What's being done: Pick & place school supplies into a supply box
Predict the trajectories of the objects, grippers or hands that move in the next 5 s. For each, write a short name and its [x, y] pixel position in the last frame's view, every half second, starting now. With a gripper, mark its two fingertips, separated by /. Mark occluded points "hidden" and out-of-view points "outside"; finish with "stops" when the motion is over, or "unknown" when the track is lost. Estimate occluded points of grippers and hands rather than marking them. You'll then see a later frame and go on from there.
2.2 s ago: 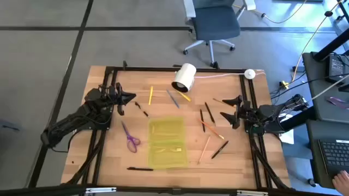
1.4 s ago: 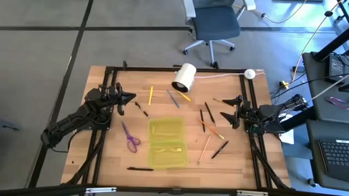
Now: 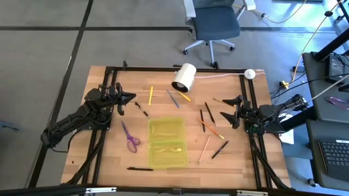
robot's left gripper: [136, 95]/[136, 95] [135, 92]/[135, 92] [136, 92]/[136, 94] [135, 91]/[136, 93] [135, 90]/[136, 94] [134, 86]/[135, 90] [143, 95]/[145, 101] [149, 106]/[147, 113] [147, 111]/[144, 117] [145, 114]/[143, 117] [144, 116]/[144, 116]

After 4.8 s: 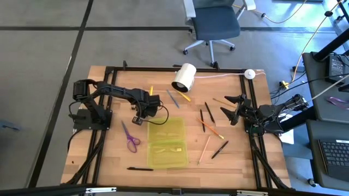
black and clear pen: [142, 112] [139, 113] [144, 110] [159, 135] [167, 150] stops
robot's left gripper: [144, 115]/[144, 116] [142, 114]/[141, 114] [148, 111]/[148, 111] [165, 137]/[165, 137] [174, 149]/[174, 150] [172, 148]/[172, 148] [172, 148]/[172, 148] [172, 147]/[172, 150] [171, 145]/[170, 150] [145, 138]/[142, 142] [134, 140]/[131, 144]

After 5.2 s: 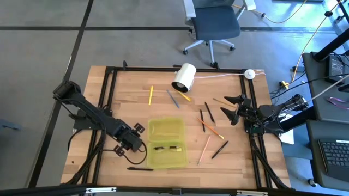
purple scissors: hidden hidden hidden hidden hidden hidden [148, 150] [170, 154] stops
robot's left gripper: [137, 142]/[134, 145] [137, 142]/[134, 146] [136, 142]/[133, 146] [136, 142]/[133, 146] [135, 144]/[133, 145] [135, 145]/[134, 146] [163, 146]/[163, 148] [180, 154]/[180, 156] [178, 155]/[178, 156] stops

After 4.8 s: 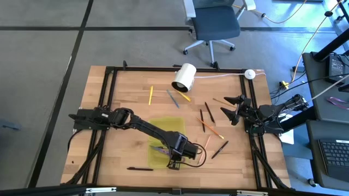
robot's left gripper: [178, 154]/[177, 157] [177, 154]/[177, 158] [177, 144]/[176, 150] [169, 141]/[168, 149] [153, 132]/[152, 140] [148, 136]/[148, 143] [145, 127]/[146, 132] [146, 121]/[147, 127] [147, 123]/[148, 128] stops
robot's right gripper: [220, 107]/[223, 98] [220, 107]/[223, 98] [220, 108]/[223, 99] [222, 109]/[222, 100] [224, 100]/[227, 93] [225, 99]/[228, 91] [212, 104]/[219, 92] [212, 123]/[220, 113] [209, 127]/[214, 119] [207, 132]/[210, 124] [208, 130]/[210, 125]

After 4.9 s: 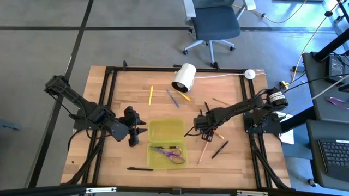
orange pencil with yellow eraser: [210, 128] [210, 128] [200, 132] [190, 136] [179, 139] [174, 151] [172, 155] [171, 156] [170, 161] stops
robot's left gripper: [146, 124]/[147, 129] [146, 123]/[148, 128] [147, 123]/[148, 127] [147, 123]/[148, 127] [143, 132]/[144, 137] [135, 141]/[135, 146] [134, 140]/[134, 145] [137, 136]/[137, 141] [137, 137]/[137, 142] [135, 142]/[134, 147] [138, 146]/[137, 157]
robot's right gripper: [207, 131]/[209, 125] [208, 129]/[209, 127] [211, 127]/[211, 127] [197, 127]/[197, 127] [174, 139]/[174, 139] [168, 154]/[168, 153] [170, 157]/[170, 156] [170, 157]/[170, 156] [170, 157]/[171, 155] [176, 143]/[176, 140] [196, 134]/[197, 131]

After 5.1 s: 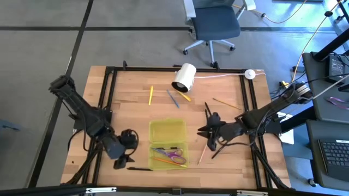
black pen: [140, 169] [140, 169] [140, 169] [140, 169] [140, 169] [140, 169] [140, 169] [140, 169] [140, 170] [137, 175] [135, 178]
robot's left gripper: [136, 150]/[134, 161] [130, 161]/[129, 172] [130, 162]/[130, 173] [131, 164]/[131, 175] [132, 165]/[133, 175] [132, 166]/[132, 174] [133, 167]/[133, 171] [134, 168]/[134, 170] [132, 169]/[132, 171] [128, 173]/[128, 174] [130, 175]/[130, 176]

